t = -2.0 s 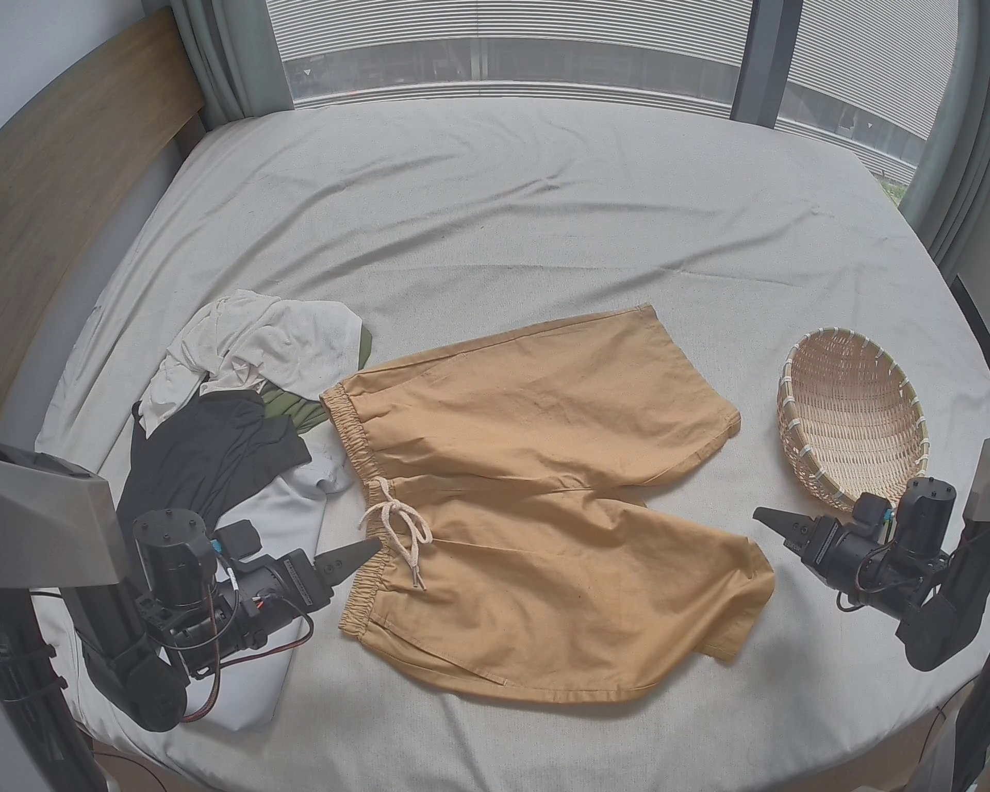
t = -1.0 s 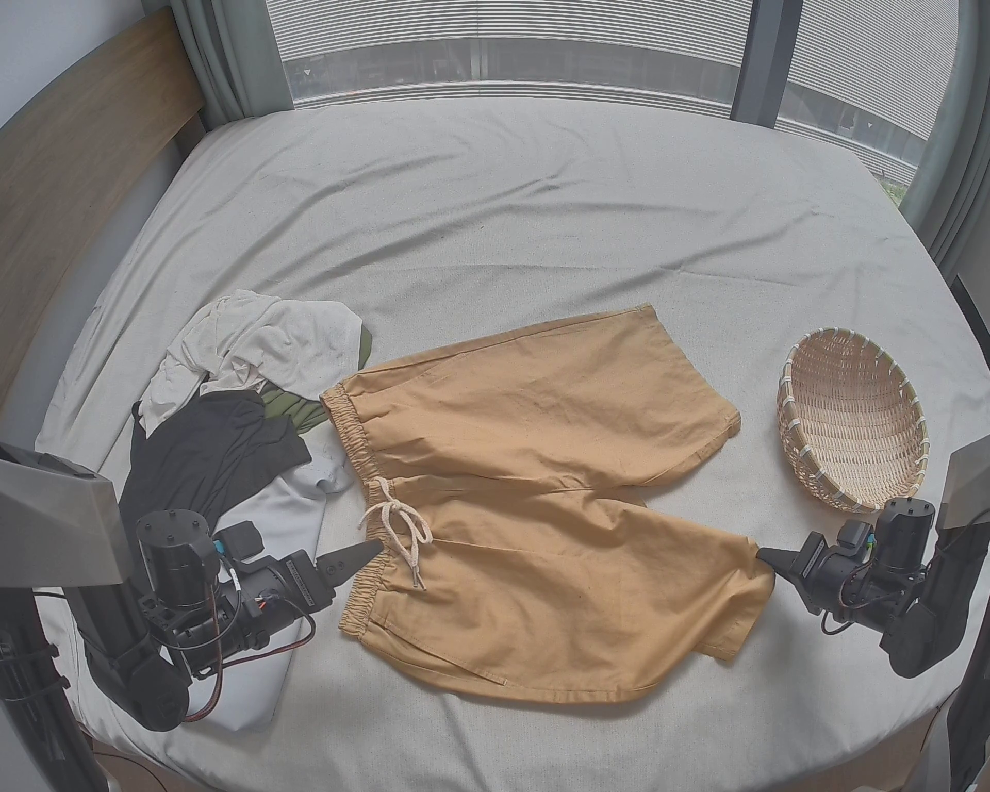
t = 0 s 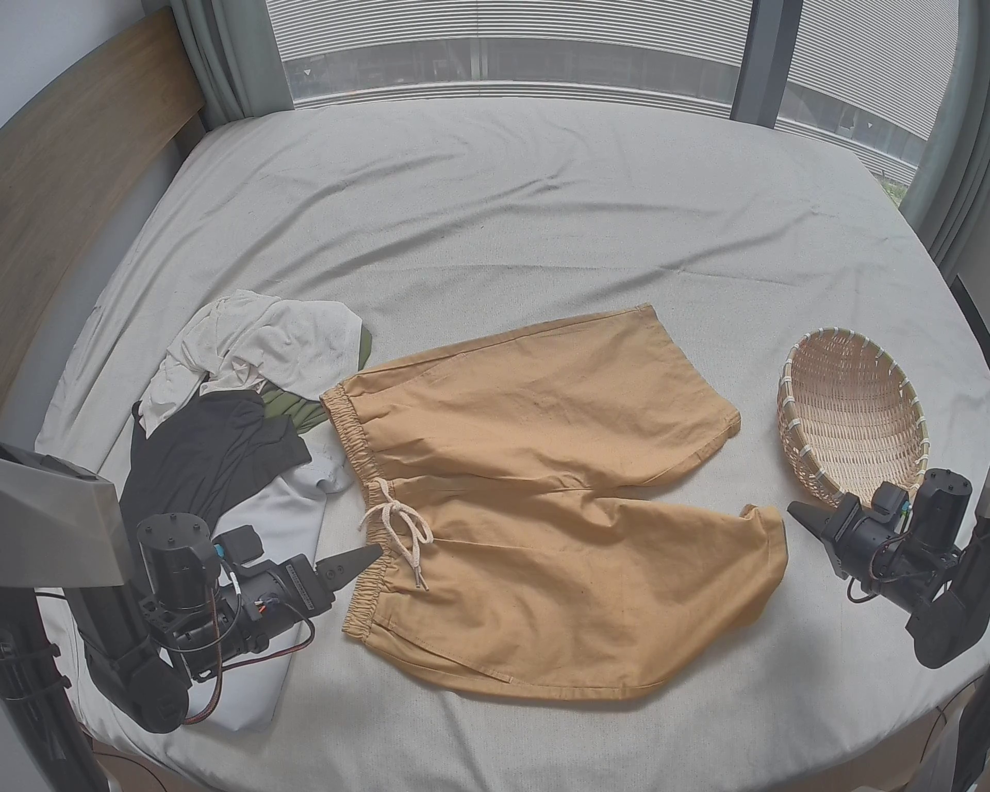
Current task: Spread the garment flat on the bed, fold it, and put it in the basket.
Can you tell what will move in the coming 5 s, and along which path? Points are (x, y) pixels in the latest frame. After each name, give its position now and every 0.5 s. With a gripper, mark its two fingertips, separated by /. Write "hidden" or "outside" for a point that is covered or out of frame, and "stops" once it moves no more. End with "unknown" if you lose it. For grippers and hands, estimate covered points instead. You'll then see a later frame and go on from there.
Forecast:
robot's left gripper: (330, 570)/(378, 549) (330, 572)/(379, 552) (332, 574)/(381, 554) (332, 575)/(381, 555) (332, 578)/(381, 558) (341, 600)/(392, 581) (343, 617)/(395, 599) (345, 621)/(396, 604) (365, 626)/(419, 611) (379, 616)/(383, 615) (360, 601)/(364, 599)
robot's right gripper: (793, 504)/(794, 506) (789, 500)/(791, 504) (756, 473)/(774, 519) (750, 490)/(754, 502) (756, 452)/(757, 454) (755, 435)/(756, 437) (748, 405)/(765, 435) (766, 361)/(783, 401) (782, 380)/(800, 417) (778, 429)/(803, 458) (765, 532)/(800, 550)

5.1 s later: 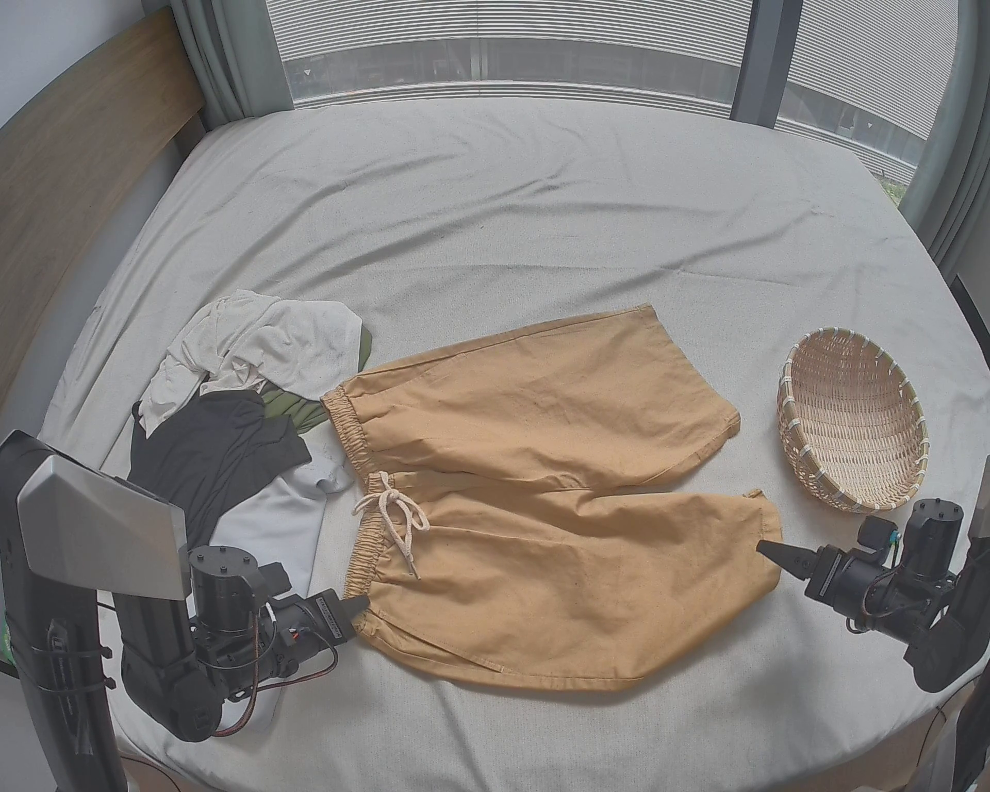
tan drawstring shorts: (544, 503) (544, 503) (544, 502) (544, 501) (545, 501) (546, 501) (546, 503) (546, 504) (546, 509) (545, 522) (544, 532)
robot's left gripper: (362, 599)/(366, 598) (364, 594)/(368, 593) (363, 589)/(367, 587) (366, 581)/(370, 579) (364, 578)/(368, 576) (362, 578)/(367, 576) (364, 578)/(368, 576) (363, 578)/(367, 576) (360, 625)/(364, 624) (336, 657)/(340, 656) (337, 657)/(341, 656)
robot's right gripper: (760, 545)/(796, 562) (724, 558)/(761, 574) (701, 571)/(733, 590) (695, 613)/(727, 629) (726, 575)/(745, 600) (741, 588)/(771, 597) (731, 618)/(768, 617) (732, 635)/(734, 635) (733, 665)/(734, 665) (728, 686)/(730, 685) (738, 690)/(740, 689)

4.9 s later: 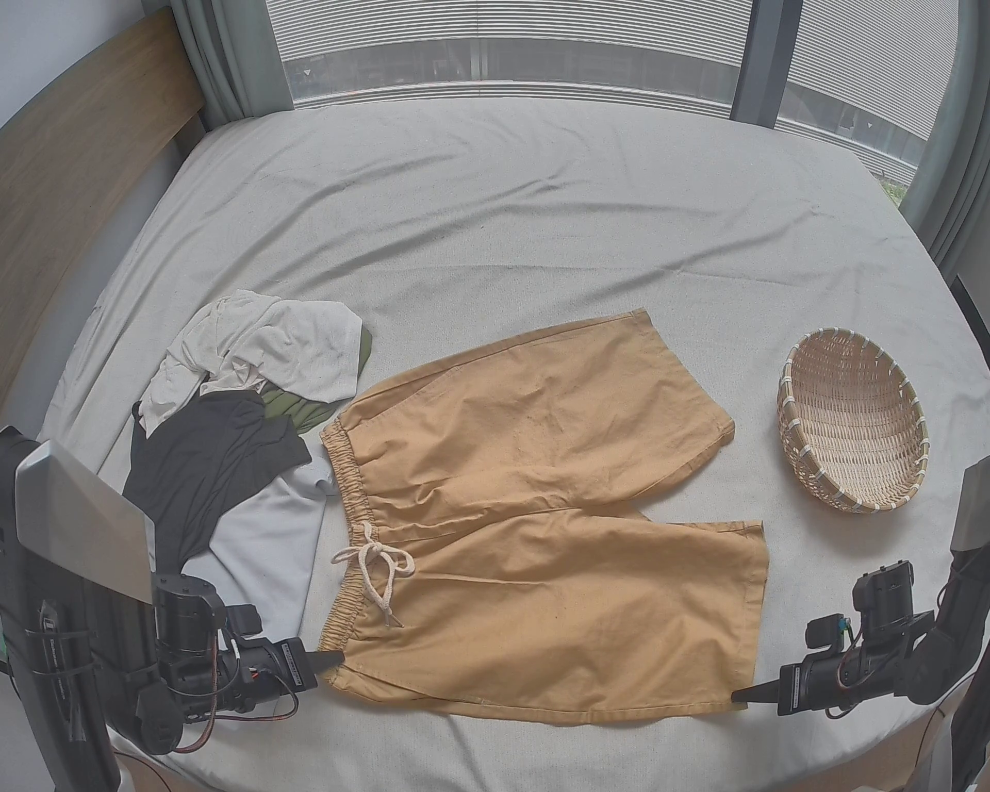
robot's left gripper: (336, 657)/(341, 656) (327, 658)/(350, 652) (307, 605)/(352, 586) (309, 600)/(354, 582) (307, 605)/(353, 587) (307, 605)/(352, 586) (305, 607)/(351, 589) (306, 624)/(353, 606) (315, 641)/(365, 625) (329, 666)/(381, 652) (347, 659)/(351, 657)
robot's right gripper: (735, 692)/(737, 692) (734, 685)/(751, 683) (760, 568)/(794, 580) (748, 511)/(783, 527) (750, 518)/(756, 521) (755, 487)/(756, 487) (753, 459)/(755, 460) (735, 440)/(771, 452) (712, 528)/(752, 529) (735, 572)/(776, 571) (743, 595)/(785, 595)

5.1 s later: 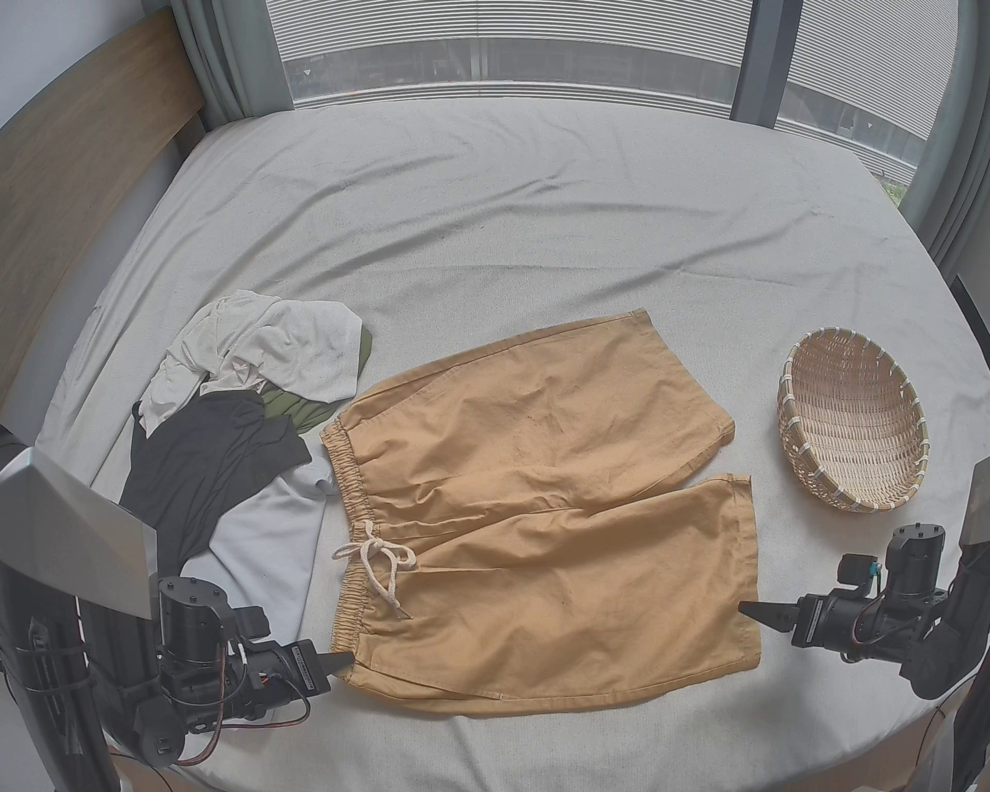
tan drawstring shorts: (544, 523) (544, 523) (544, 523) (545, 522) (546, 527) (543, 548) (537, 577) (534, 589) (527, 551) (523, 521) (523, 509)
robot's left gripper: (346, 658)/(351, 657) (346, 657)/(350, 656) (344, 655)/(348, 654) (344, 655)/(348, 654) (340, 657)/(345, 656) (336, 698)/(341, 697) (325, 751)/(330, 752) (323, 747)/(328, 748) (328, 638)/(332, 638) (316, 626)/(320, 625) (301, 612)/(305, 610)
robot's right gripper: (743, 607)/(785, 608) (730, 641)/(775, 639) (720, 648)/(761, 646) (744, 650)/(746, 650) (758, 647)/(760, 647) (762, 674)/(765, 673) (764, 712)/(766, 711) (769, 701)/(771, 701) (776, 556)/(778, 557) (762, 447)/(763, 448) (732, 398)/(734, 399)

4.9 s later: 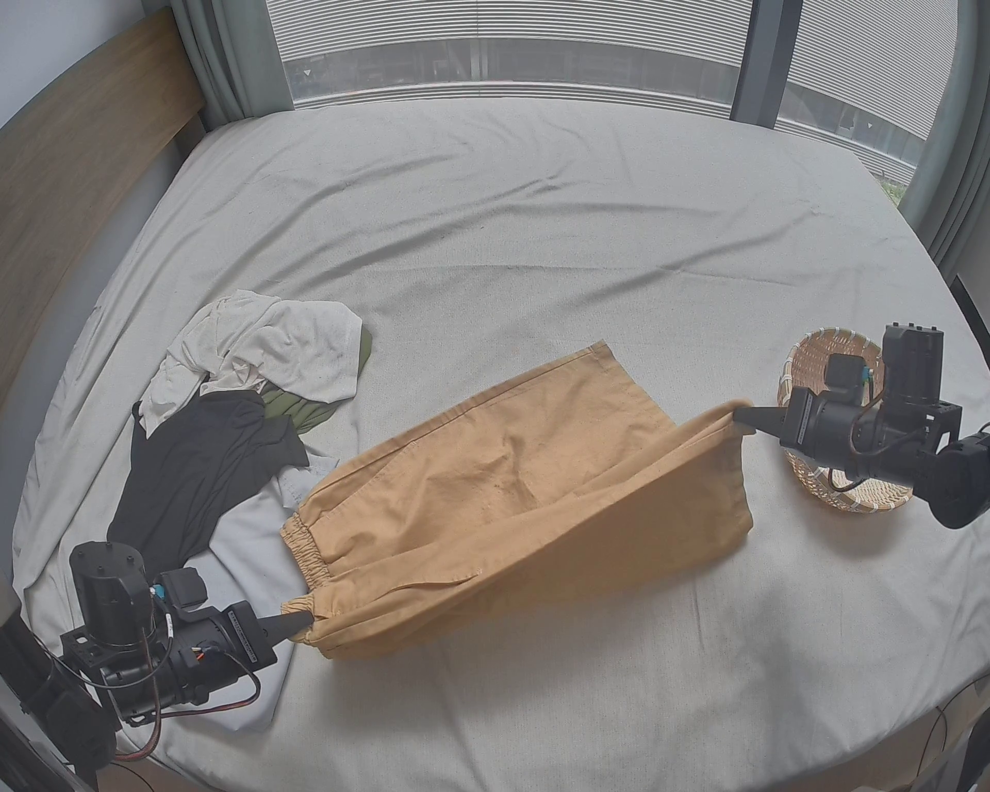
tan drawstring shorts: (524, 509) (517, 507) (512, 503) (509, 500) (505, 498) stops
robot's left gripper: (303, 616)/(307, 614) (303, 599)/(306, 597) (302, 581)/(305, 577) (290, 578)/(293, 575) (281, 565)/(283, 562) (282, 556)/(285, 552) (251, 564)/(286, 519) (266, 566)/(300, 524) (294, 572)/(337, 545) (305, 581)/(351, 557) (302, 583)/(349, 558)
robot's right gripper: (738, 406)/(740, 407) (714, 372)/(716, 373) (691, 349)/(693, 350) (675, 342)/(677, 344) (656, 339)/(658, 340) (649, 337)/(653, 339) (618, 322)/(665, 345) (638, 365)/(686, 389) (666, 460)/(715, 475) (661, 502)/(710, 515) (656, 487)/(703, 502)

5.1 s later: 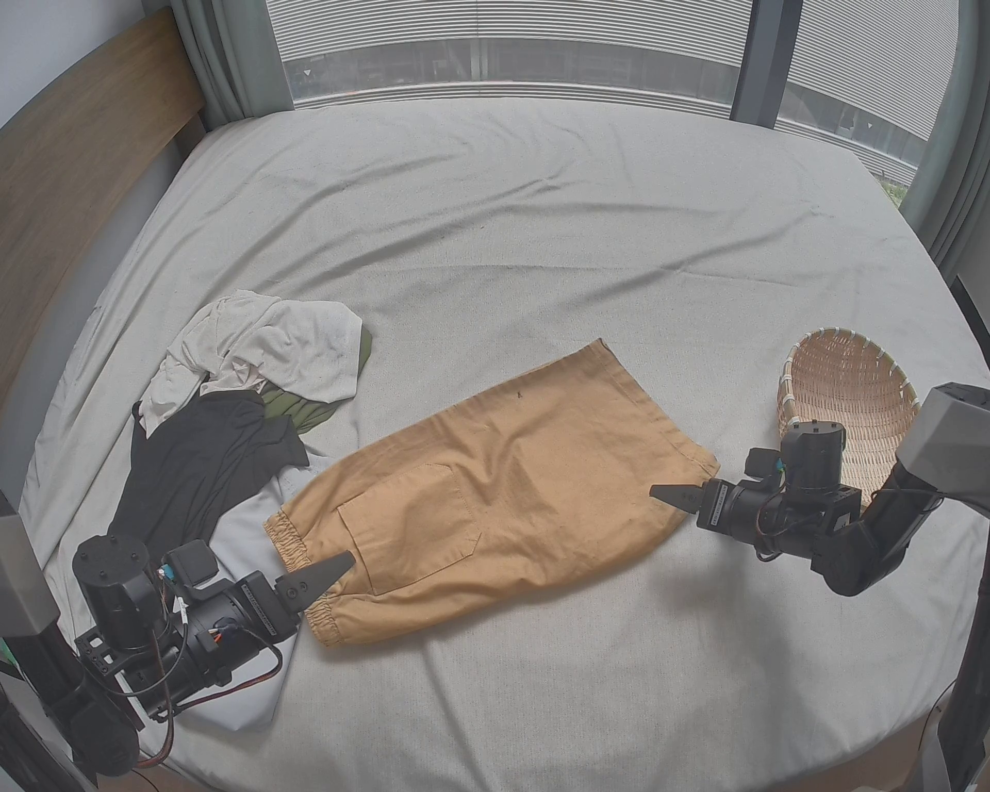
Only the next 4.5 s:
tan drawstring shorts: (498, 500) (498, 500) (498, 500) (500, 501) (518, 518) (547, 534) (567, 544) stops
robot's left gripper: (302, 583)/(349, 558) (299, 581)/(346, 556) (297, 580)/(345, 554) (294, 579)/(341, 552) (294, 581)/(342, 553) (299, 588)/(348, 561) (305, 600)/(355, 574) (306, 602)/(356, 576) (314, 610)/(365, 585) (336, 612)/(388, 587)
robot's right gripper: (653, 484)/(700, 500) (641, 450)/(682, 475) (627, 451)/(666, 476) (651, 473)/(653, 474) (673, 519)/(676, 519) (725, 531)/(728, 531) (731, 540)/(738, 543) (749, 487)/(789, 505) (772, 442)/(806, 457) (762, 437)/(795, 449)

